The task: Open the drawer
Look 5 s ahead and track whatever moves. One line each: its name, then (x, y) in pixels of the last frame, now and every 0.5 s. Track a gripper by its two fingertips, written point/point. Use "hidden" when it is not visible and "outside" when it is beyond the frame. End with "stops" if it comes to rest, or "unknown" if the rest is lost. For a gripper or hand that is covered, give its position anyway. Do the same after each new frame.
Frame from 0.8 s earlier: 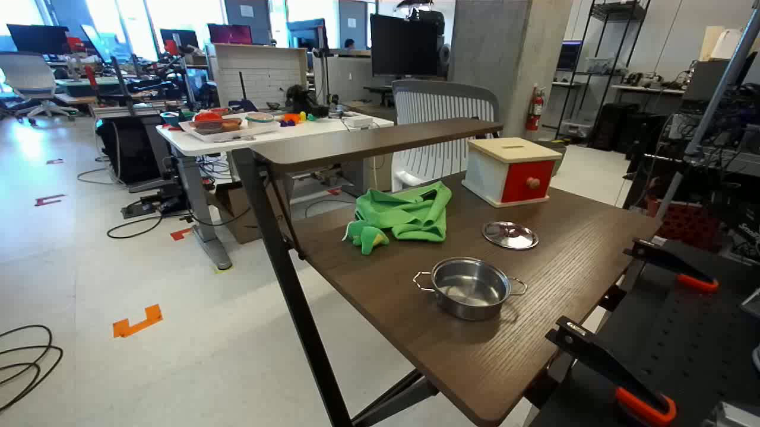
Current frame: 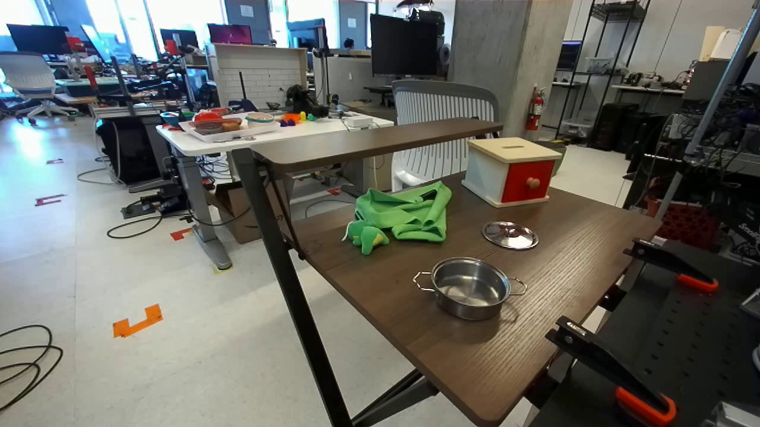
gripper: outside outside outside outside (714, 8)/outside (662, 91)/(627, 92) (614, 134)/(575, 136) (581, 154)/(542, 158) (564, 164)/(525, 167) (568, 173)/(529, 177) (568, 181)/(529, 185)

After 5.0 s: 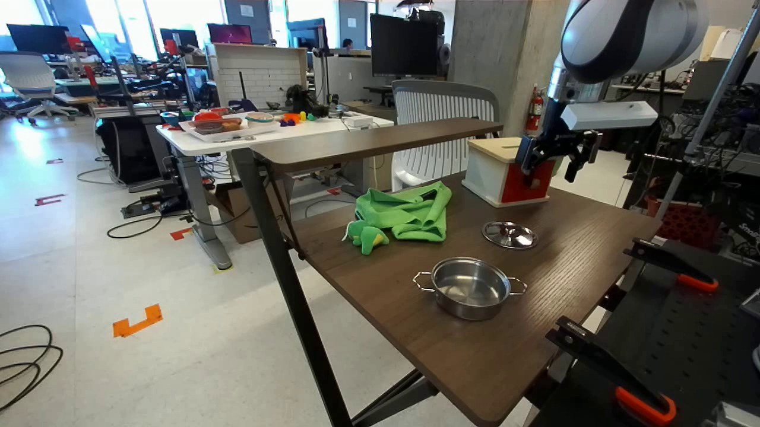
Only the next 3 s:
red-fronted wooden drawer: (519, 179) (519, 179) (519, 179) (519, 179) (524, 183) (531, 187) (534, 189)
gripper: (568, 181)/(529, 185) (561, 180)/(524, 184) (545, 185)/(529, 187) (542, 186)/(531, 188) (546, 190)/(535, 191) (555, 196)/(544, 198) (560, 201)/(547, 203)

